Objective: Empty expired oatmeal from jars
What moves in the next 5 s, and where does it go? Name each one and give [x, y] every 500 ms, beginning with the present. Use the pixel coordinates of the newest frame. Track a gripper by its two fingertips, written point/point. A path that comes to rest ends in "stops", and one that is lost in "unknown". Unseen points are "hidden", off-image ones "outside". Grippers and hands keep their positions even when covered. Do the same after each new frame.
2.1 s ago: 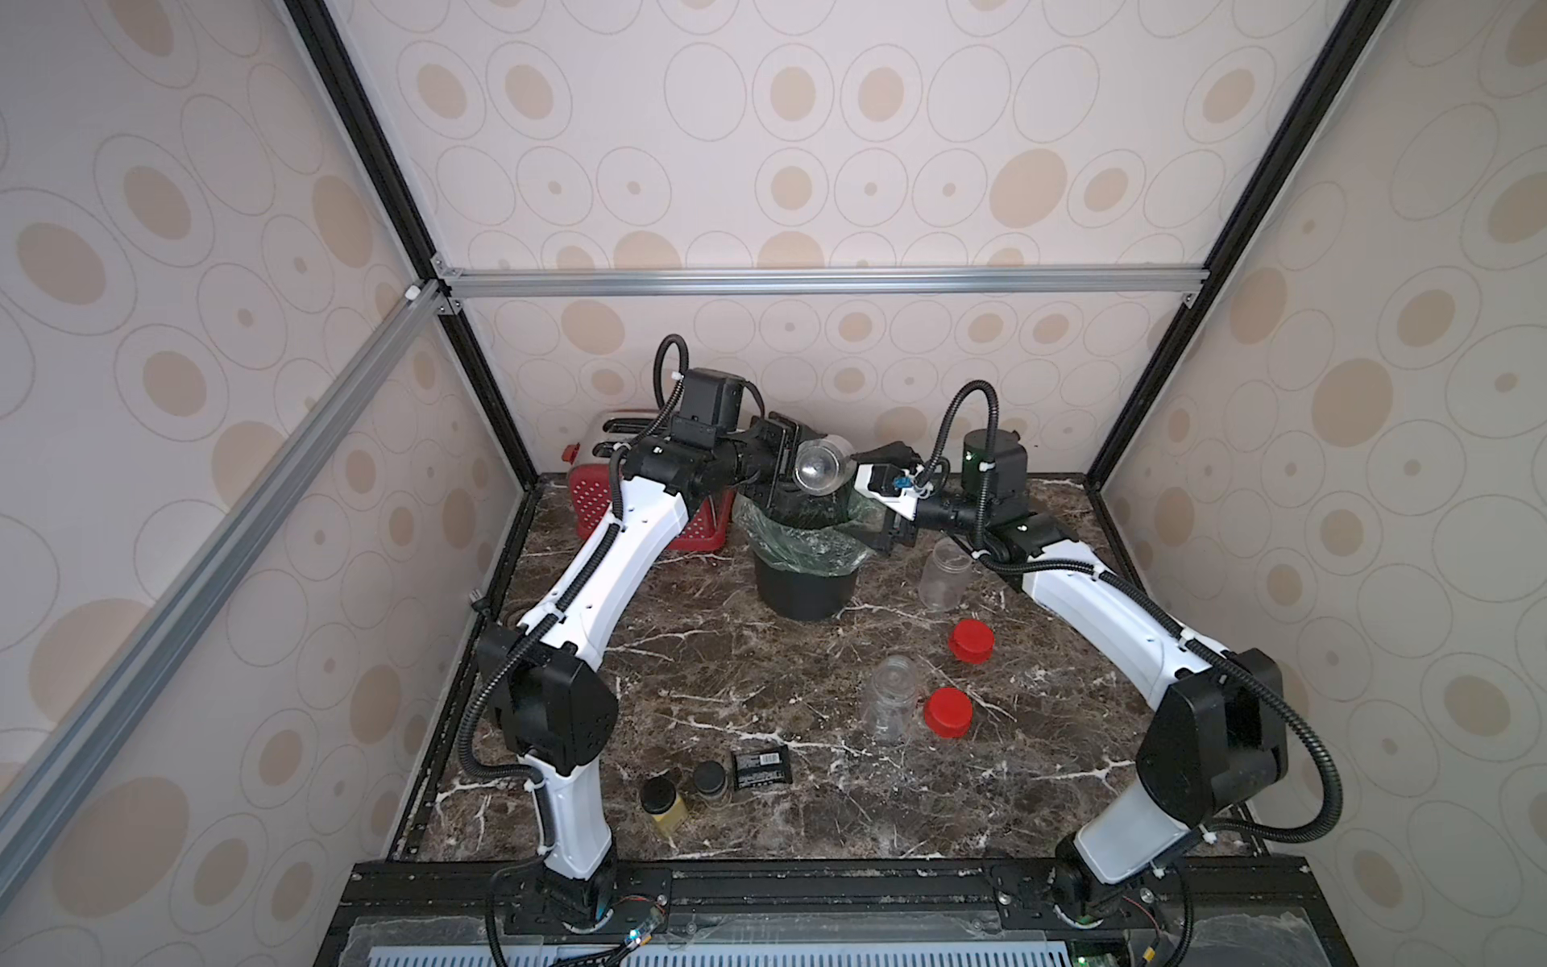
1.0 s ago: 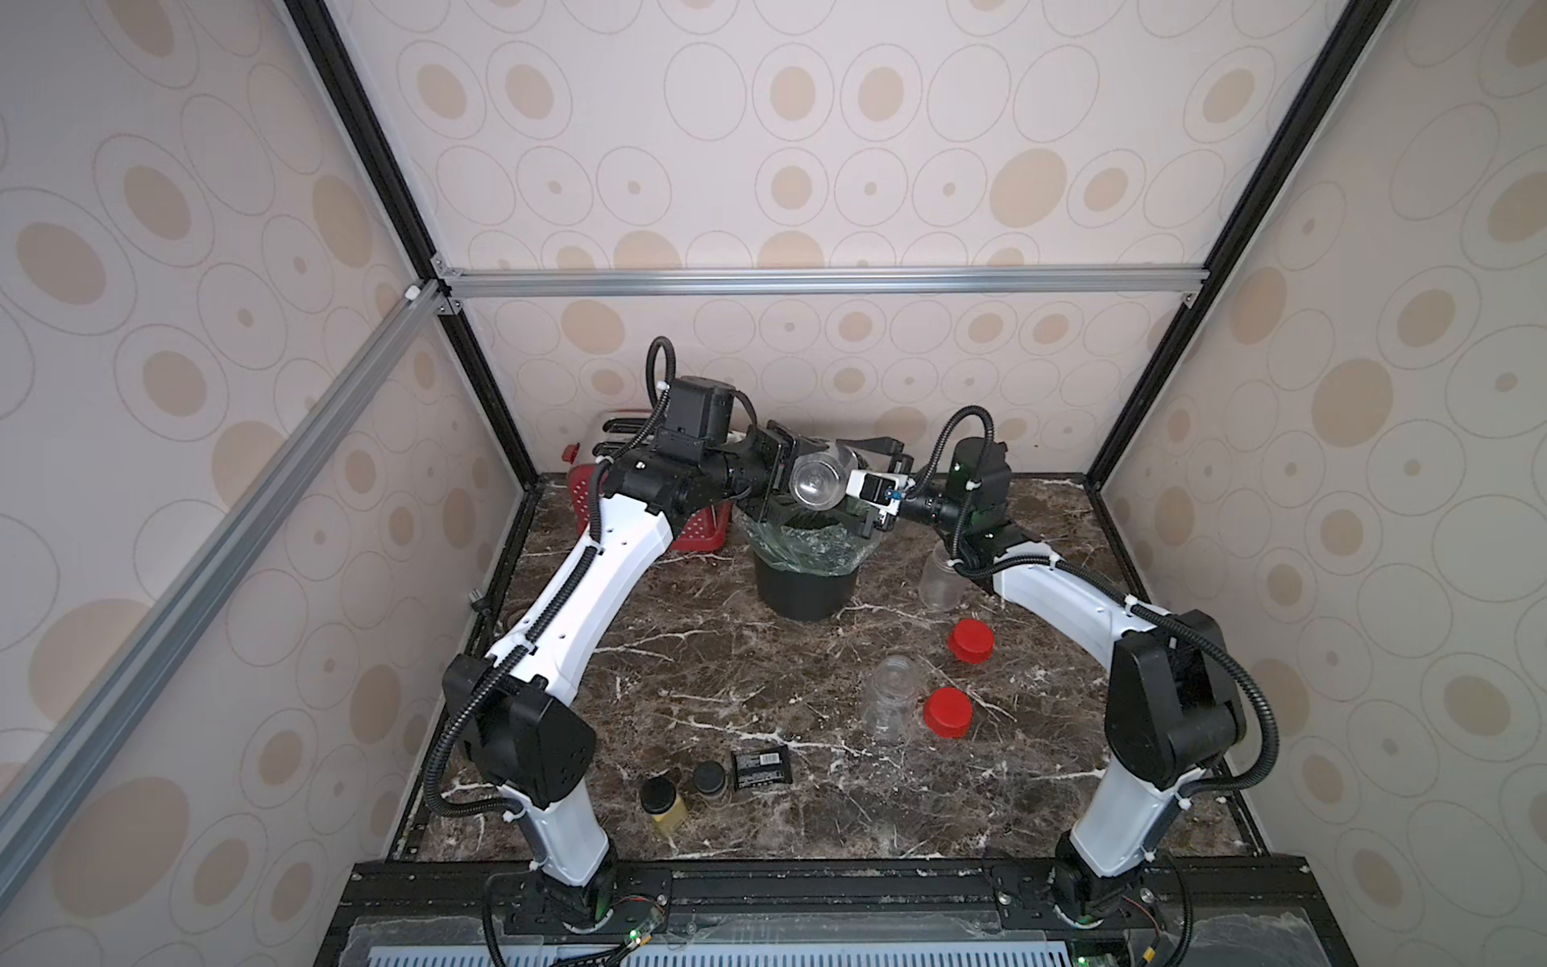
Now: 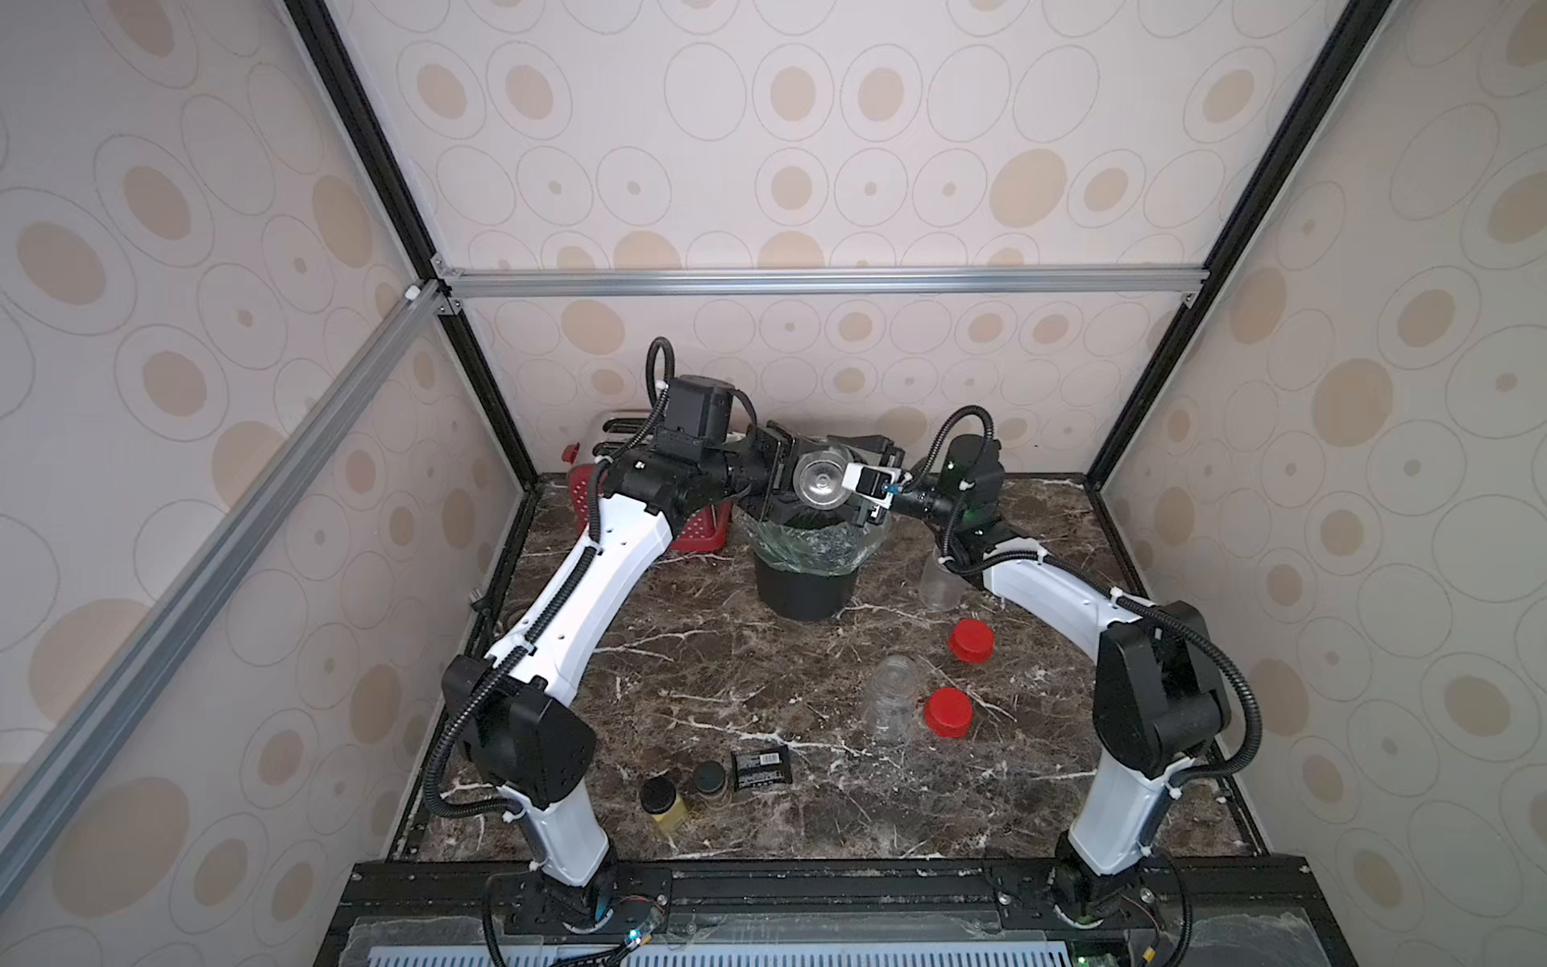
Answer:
clear plastic jar: [824, 476] [824, 473] [824, 469] [826, 443] [819, 432] [813, 422] [809, 419] [798, 430] [789, 444] stops
robot's left gripper: [813, 496]/[826, 449] [811, 495]/[829, 426] [802, 487]/[825, 421] [757, 477]/[800, 422] [678, 478]/[741, 440] [662, 488]/[731, 463] [672, 487]/[741, 473] [688, 489]/[756, 480] [701, 493]/[766, 489] [709, 488]/[773, 488] [743, 464]/[807, 474]
robot's right gripper: [810, 494]/[826, 440] [809, 492]/[824, 439] [808, 492]/[823, 441] [808, 480]/[825, 432] [799, 461]/[824, 428] [794, 454]/[825, 431] [789, 459]/[818, 430] [785, 461]/[808, 422] [779, 479]/[796, 437] stops

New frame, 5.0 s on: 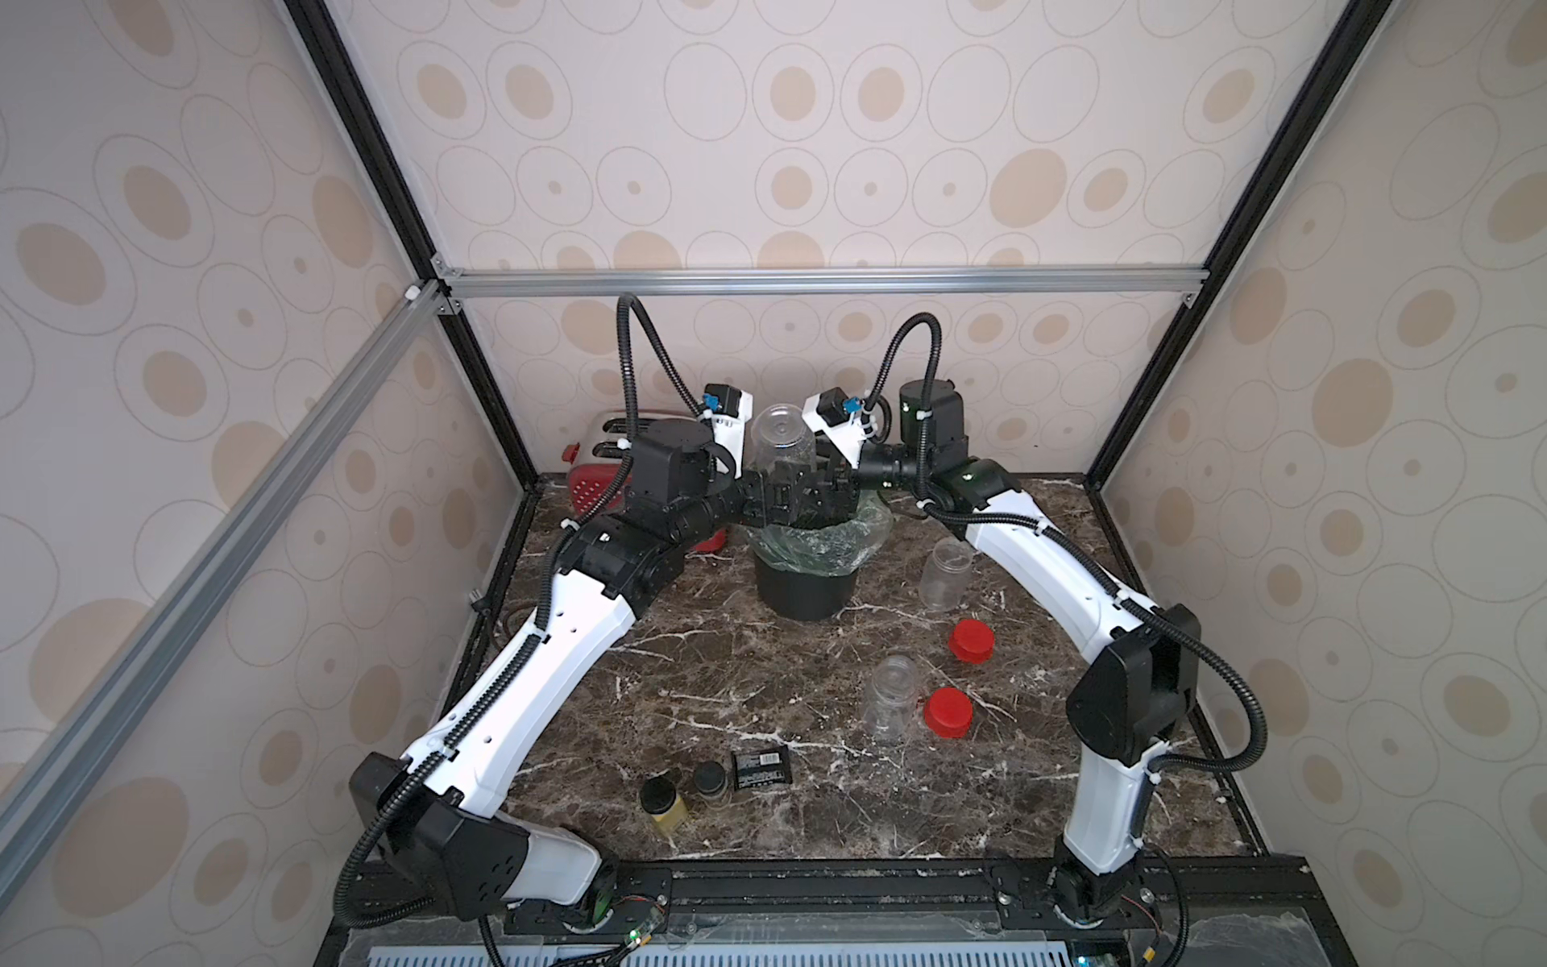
clear plastic jar: [783, 450] [784, 447] [788, 444] [791, 451] [799, 440] [811, 422] [817, 413] [819, 413] [827, 413] [832, 443] [844, 594]
robot's left gripper: [743, 461]/[807, 470] [759, 435]/[816, 441] [765, 430]/[816, 433] [749, 454]/[793, 440] [745, 442]/[773, 411] [781, 428]/[788, 390] [789, 423]/[790, 383] [798, 422]/[798, 383] [808, 424]/[809, 384] [776, 439]/[798, 389] [693, 503]/[745, 476]
robot's right gripper: [774, 486]/[786, 445] [775, 483]/[788, 443] [782, 479]/[798, 441] [782, 492]/[811, 444] [819, 437]/[857, 425] [836, 421]/[856, 437] [835, 418]/[855, 434] [825, 412]/[843, 430] [822, 401]/[834, 414] [818, 414]/[834, 425] [839, 605]/[877, 578]

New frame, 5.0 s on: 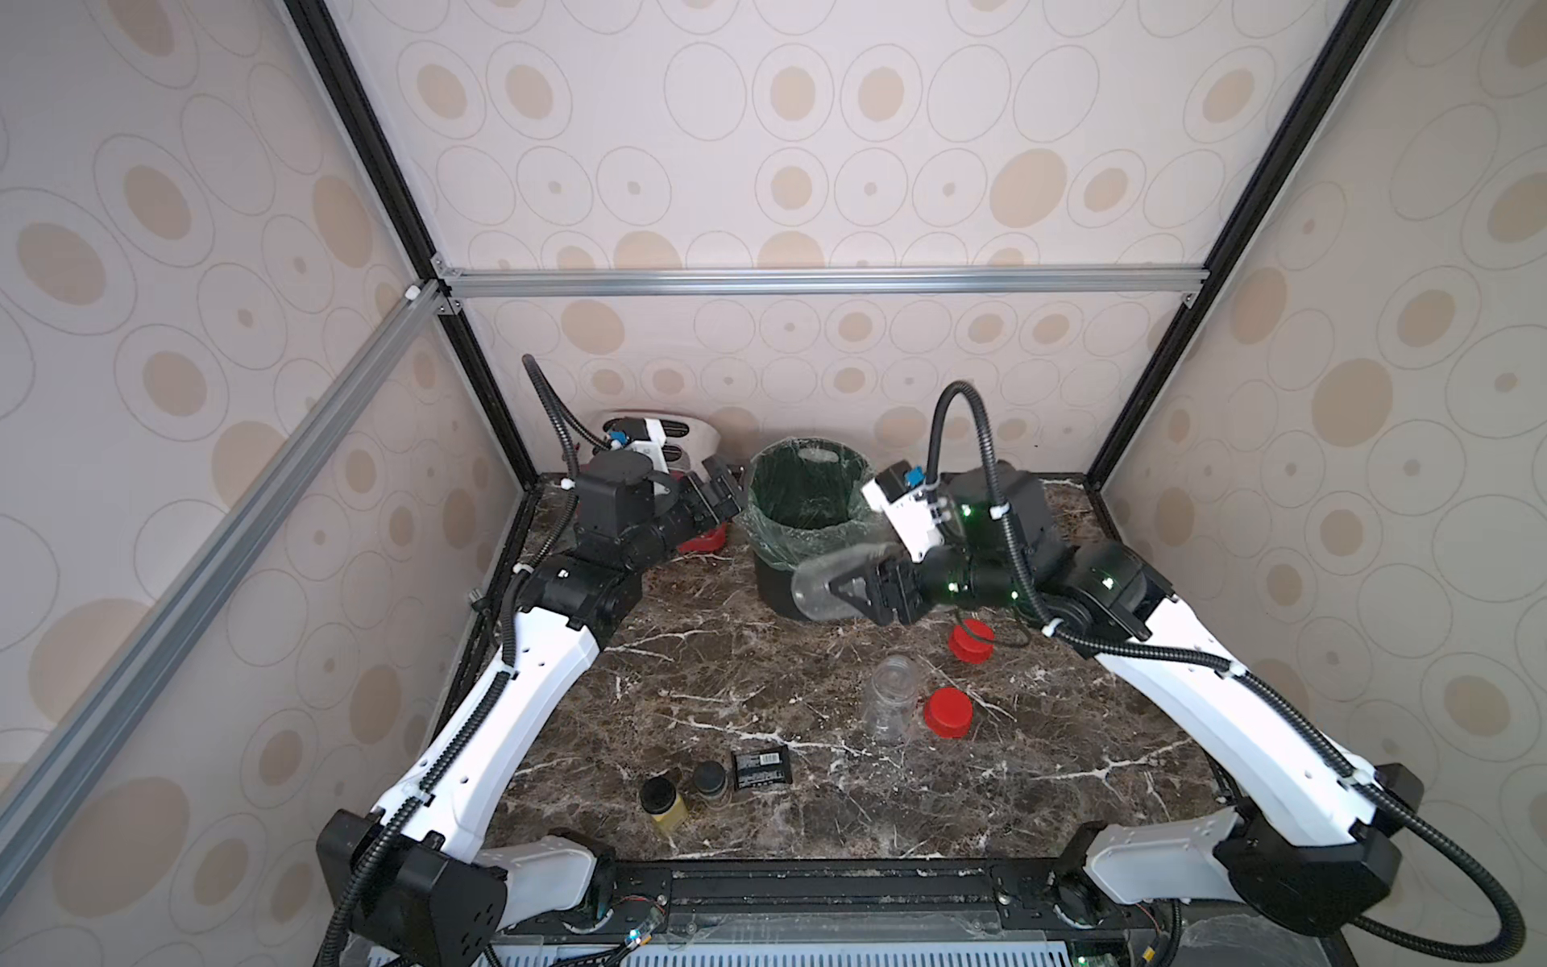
clear plastic jar: [841, 583] [882, 754] [890, 791] stops
robot's left gripper: [695, 494]/[746, 465] [665, 555]/[723, 534] [656, 558]/[717, 538] [657, 561]/[719, 542] [623, 564]/[690, 550] [590, 594]/[652, 592] [593, 580]/[652, 582] [572, 623]/[633, 619] [571, 612]/[632, 606] stops
robot's right gripper: [835, 585]/[872, 561] [870, 759]/[905, 721] [875, 792]/[909, 756] [868, 799]/[910, 752] [866, 733]/[914, 679] [932, 605]/[995, 586] [968, 581]/[1031, 574] [974, 572]/[1038, 568] [986, 569]/[1049, 570] [975, 622]/[1037, 620] [979, 603]/[1039, 603]

